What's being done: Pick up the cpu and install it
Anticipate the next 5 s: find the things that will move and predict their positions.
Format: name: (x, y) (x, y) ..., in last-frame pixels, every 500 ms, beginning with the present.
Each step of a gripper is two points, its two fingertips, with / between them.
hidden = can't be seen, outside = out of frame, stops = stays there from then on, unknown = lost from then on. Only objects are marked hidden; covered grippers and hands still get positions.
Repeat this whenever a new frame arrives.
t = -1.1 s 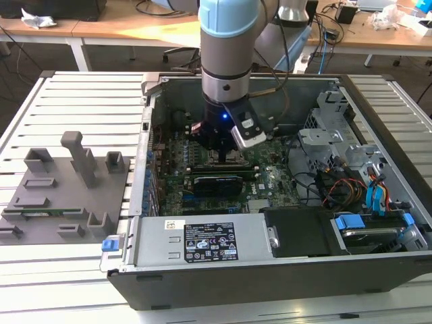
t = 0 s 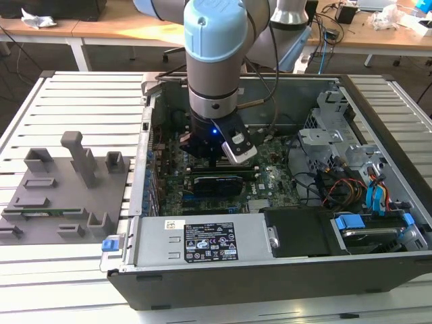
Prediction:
gripper: (212, 165)/(212, 165) (210, 165)/(210, 165) (209, 165)/(208, 165) (208, 164)/(208, 164) (207, 164)/(206, 164) (206, 164)/(206, 164) (206, 161)/(206, 161) (207, 159)/(206, 159) (212, 160)/(212, 160) (221, 158)/(221, 158) (222, 152)/(222, 152)

